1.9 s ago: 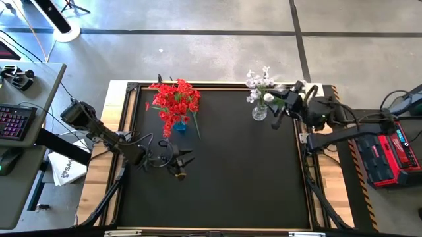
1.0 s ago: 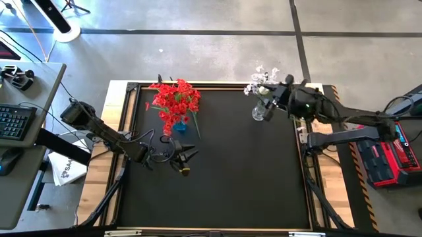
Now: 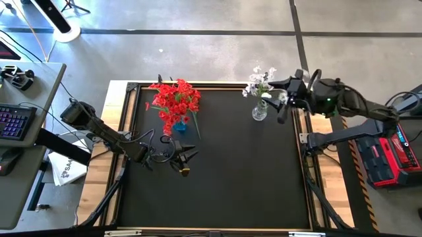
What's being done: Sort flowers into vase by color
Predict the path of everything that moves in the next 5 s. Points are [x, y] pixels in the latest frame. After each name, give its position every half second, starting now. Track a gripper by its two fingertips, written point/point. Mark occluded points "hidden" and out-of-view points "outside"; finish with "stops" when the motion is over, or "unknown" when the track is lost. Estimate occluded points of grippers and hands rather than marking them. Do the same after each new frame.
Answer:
red flower sprig: [190, 107] [190, 107] [190, 107] [190, 107] [190, 107] [190, 107] [190, 107] [189, 107] [192, 117] [197, 134] [201, 152]
left gripper: [196, 146]/[198, 151] [197, 145]/[198, 152] [206, 145]/[205, 154] [220, 144]/[216, 156] [210, 136]/[205, 145] [205, 134]/[192, 135] [202, 133]/[193, 134] [200, 132]/[195, 132] [196, 140]/[194, 141] [192, 154]/[192, 156] [188, 169]/[189, 171]
right gripper: [268, 83]/[261, 97] [257, 75]/[250, 92] [257, 83]/[256, 102] [264, 101]/[273, 121] [251, 144]/[258, 165] [246, 155]/[251, 174] [244, 155]/[250, 175] stops

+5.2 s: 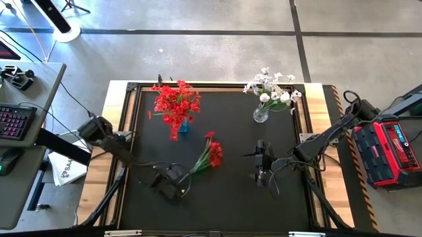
red flower sprig: [203, 159] [202, 160] [201, 161] [202, 151] [198, 137] [189, 130] [179, 133] [163, 132] [154, 120] [162, 110] [167, 108]
left gripper: [186, 174]/[189, 177] [187, 174]/[191, 178] [186, 174]/[190, 177] [186, 164]/[189, 166] [182, 149]/[184, 152] [172, 140]/[174, 142] [166, 139]/[168, 142] [160, 135]/[162, 137] [159, 125]/[161, 127] [166, 120]/[167, 122] [170, 119]/[171, 122]

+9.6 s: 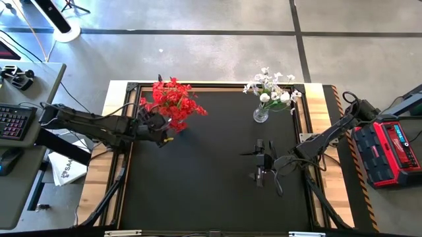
red flower sprig: [164, 105] [164, 105] [164, 105] [164, 105] [164, 103] [156, 92] [147, 81] stops
red flower bouquet: [179, 106] [179, 106] [179, 106] [180, 106] [180, 104] [173, 92] [163, 80] stops
blue vase: [177, 123] [177, 123] [177, 123] [177, 123] [177, 123] hidden [160, 102] stops
left gripper: [162, 113]/[177, 123] [164, 114]/[179, 124] [167, 115]/[182, 125] [170, 116]/[182, 124] [172, 116]/[181, 122] [166, 106]/[174, 111] [156, 95]/[164, 99] [155, 95]/[164, 99] [151, 97]/[165, 105] [157, 107]/[169, 116] [166, 118]/[174, 128]
right gripper: [239, 155]/[248, 175] [239, 155]/[248, 175] [239, 155]/[247, 175] [239, 155]/[247, 175] [239, 155]/[247, 175] [239, 155]/[247, 175] [239, 155]/[247, 175] [239, 155]/[247, 175] [239, 155]/[248, 175] [248, 151]/[252, 169] [258, 147]/[256, 162]

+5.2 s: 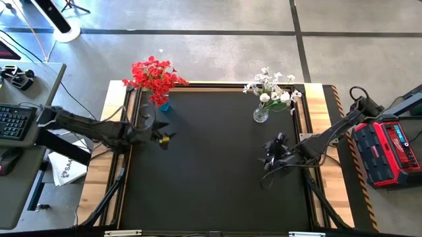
white rose sprig: [276, 101] [276, 101] [276, 101] [275, 98] [274, 95] [278, 87] [281, 81] stops
white blossom bouquet: [265, 86] [265, 86] [265, 86] [266, 83] [267, 81] [272, 74] [275, 70] stops
clear glass vase: [261, 113] [261, 113] [261, 113] [263, 111] [265, 108] [268, 102] [269, 98] stops
left gripper: [169, 123]/[176, 133] [191, 147]/[193, 159] [202, 151]/[204, 166] stops
right gripper: [262, 145]/[258, 159] [273, 125]/[262, 134] [272, 108]/[260, 115] [272, 105]/[261, 110] [271, 101]/[262, 106] [273, 95]/[266, 99] [275, 90]/[267, 94] [275, 90]/[266, 96] [277, 89]/[265, 98] [274, 103]/[265, 114] [267, 128]/[264, 140]

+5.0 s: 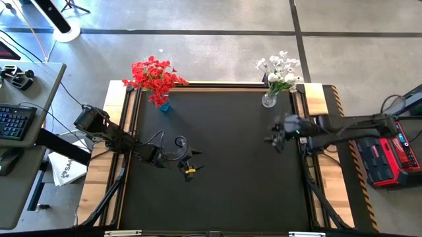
left gripper: [202, 153]/[204, 166] [201, 149]/[203, 163] [196, 137]/[198, 152] [179, 124]/[181, 135] [175, 128]/[176, 136] [171, 133]/[171, 137] [168, 136]/[168, 137] stops
right gripper: [267, 128]/[264, 140] [265, 151]/[268, 163] [269, 151]/[272, 161] [266, 145]/[268, 154] [266, 146]/[268, 153] [267, 147]/[268, 153] [266, 144]/[267, 148] [264, 135]/[265, 138] [264, 130]/[264, 132] stops

